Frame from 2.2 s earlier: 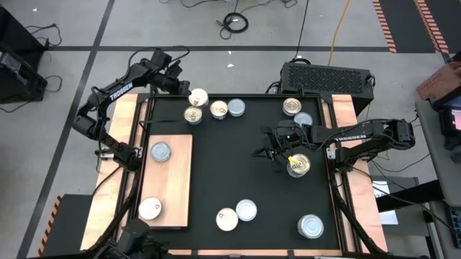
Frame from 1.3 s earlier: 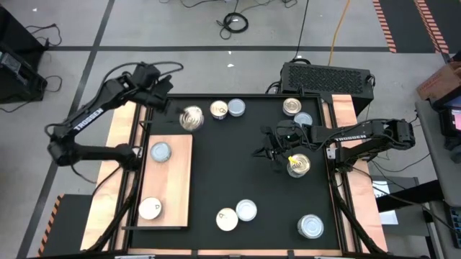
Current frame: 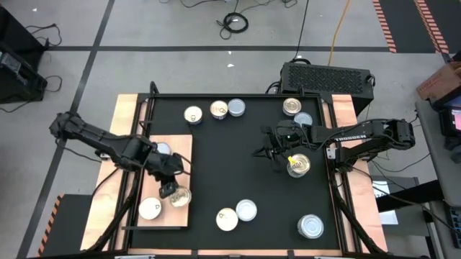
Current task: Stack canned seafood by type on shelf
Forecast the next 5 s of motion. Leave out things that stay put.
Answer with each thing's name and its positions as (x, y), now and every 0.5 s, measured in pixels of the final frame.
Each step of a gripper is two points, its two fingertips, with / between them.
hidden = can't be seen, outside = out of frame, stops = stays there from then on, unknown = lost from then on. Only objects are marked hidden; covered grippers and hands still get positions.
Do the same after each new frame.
gold pull-tab can: (180, 196) (176, 206) stops
left gripper: (172, 201)/(187, 189) (168, 209)/(184, 199) (166, 210)/(182, 200) (166, 211)/(184, 199) (169, 212)/(190, 199) (174, 215)/(196, 201) (179, 216)/(204, 201) (187, 201)/(211, 185) (193, 140)/(210, 125) (198, 114)/(214, 103) (215, 153)/(231, 146)
right gripper: (252, 153)/(254, 156) (250, 152)/(251, 155) (249, 152)/(250, 155) (249, 152)/(250, 155) (248, 151)/(250, 154) (248, 151)/(249, 154) (248, 151)/(249, 154) (248, 151)/(249, 154) (247, 150)/(248, 153) (251, 145)/(252, 148) (260, 144)/(261, 147)

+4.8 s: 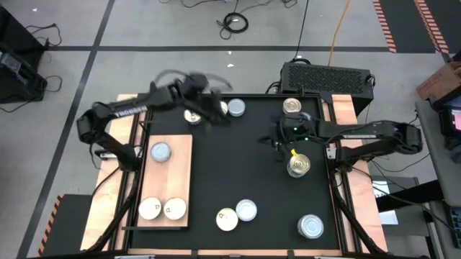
gold pull-tab can: (227, 219) (227, 219) (227, 219) (227, 219) (227, 219) (227, 219) (226, 218) (224, 217) (223, 216) (218, 205) (205, 193)
left gripper: (215, 127)/(230, 119) (215, 191)/(232, 186) (220, 212)/(241, 204) (218, 215)/(240, 206) (218, 218)/(238, 208) (218, 219)/(237, 210) (217, 218)/(236, 210) (215, 217)/(234, 210) (213, 215)/(233, 209) (209, 204)/(228, 198) (196, 194)/(215, 186)
right gripper: (257, 139)/(258, 142) (264, 151)/(265, 154) (266, 170)/(267, 173) (264, 167)/(265, 170) stops

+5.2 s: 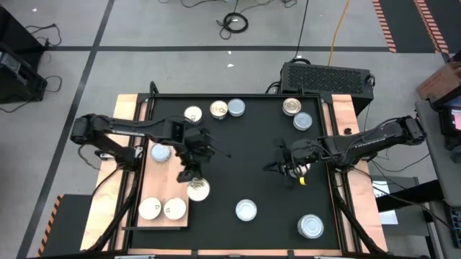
gold pull-tab can: (198, 189) (177, 189) (160, 192) (148, 197) (148, 206) stops
left gripper: (189, 191)/(207, 183) (168, 190)/(185, 181) (151, 193)/(169, 186) (138, 196)/(158, 192) (139, 206)/(158, 201) (139, 209)/(158, 204) (137, 208)/(156, 203) (137, 207)/(158, 201) (137, 207)/(160, 200) (138, 203)/(161, 196) (162, 190)/(178, 181)
right gripper: (262, 168)/(263, 170) (256, 170)/(257, 172) (252, 168)/(253, 171) (251, 165)/(251, 168) (251, 165)/(251, 168) (250, 165)/(251, 168) (250, 165)/(251, 168) (250, 165)/(251, 168) (250, 165)/(251, 168) (250, 165)/(251, 168) (256, 163)/(256, 166)

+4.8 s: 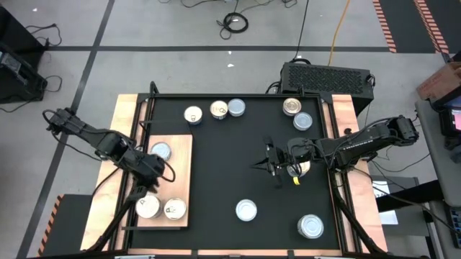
gold pull-tab can: (299, 165) (299, 165) (299, 165) (299, 165) (299, 165) (299, 165) (291, 165) (283, 165) stops
silver can: (297, 168) (297, 168) (297, 168) (297, 168) (297, 168) (297, 168) (290, 168) (282, 168) stops
left gripper: (140, 199)/(161, 190) (193, 176)/(204, 167) (224, 159)/(228, 150) (223, 151)/(225, 142) (222, 144)/(222, 136) (222, 144)/(222, 136) (223, 144)/(223, 137) (226, 144)/(226, 138) (242, 148)/(246, 141) (262, 153)/(270, 147) (273, 164)/(282, 156)
right gripper: (250, 165)/(251, 168) (264, 159)/(265, 163) (277, 156)/(278, 161) (287, 156)/(290, 166) (294, 157)/(299, 170) (292, 159)/(298, 172) (284, 159)/(291, 173) (277, 159)/(284, 173) stops

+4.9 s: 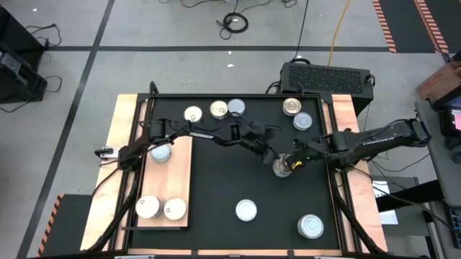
gold pull-tab can: (284, 165) (284, 164) (284, 164) (285, 164) (283, 163) (282, 163) (280, 166) (279, 167) (279, 160) (265, 151) (231, 161)
left gripper: (273, 164)/(282, 156) (273, 166)/(283, 156) (274, 167)/(285, 156) (274, 168)/(286, 156) (273, 168)/(286, 156) (272, 168)/(285, 155) (271, 170)/(285, 159) (270, 170)/(285, 159) (270, 163)/(285, 152) (256, 153)/(272, 143) (222, 163)/(237, 152)
right gripper: (279, 159)/(285, 174) (284, 160)/(287, 176) (288, 161)/(290, 178) (286, 161)/(287, 179) (280, 161)/(282, 178) (278, 160)/(281, 178) (278, 161)/(281, 179) (280, 162)/(283, 180) (288, 162)/(290, 179) (290, 167)/(293, 176) (286, 167)/(289, 174)

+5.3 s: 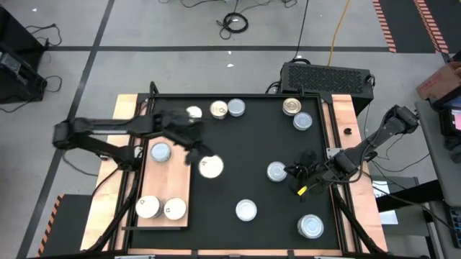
gold pull-tab can: (211, 166) (179, 184) (171, 198) (173, 206) stops
left gripper: (202, 169)/(217, 158) (170, 187)/(186, 176) (163, 201)/(179, 189) (164, 208)/(181, 197) (164, 209)/(181, 199) (164, 209)/(182, 198) (163, 209)/(182, 197) (162, 209)/(183, 197) (169, 189)/(189, 177) (182, 156)/(199, 144) (192, 129)/(207, 117)
right gripper: (284, 168)/(286, 172) (278, 165)/(279, 168) (277, 163)/(278, 165) stops

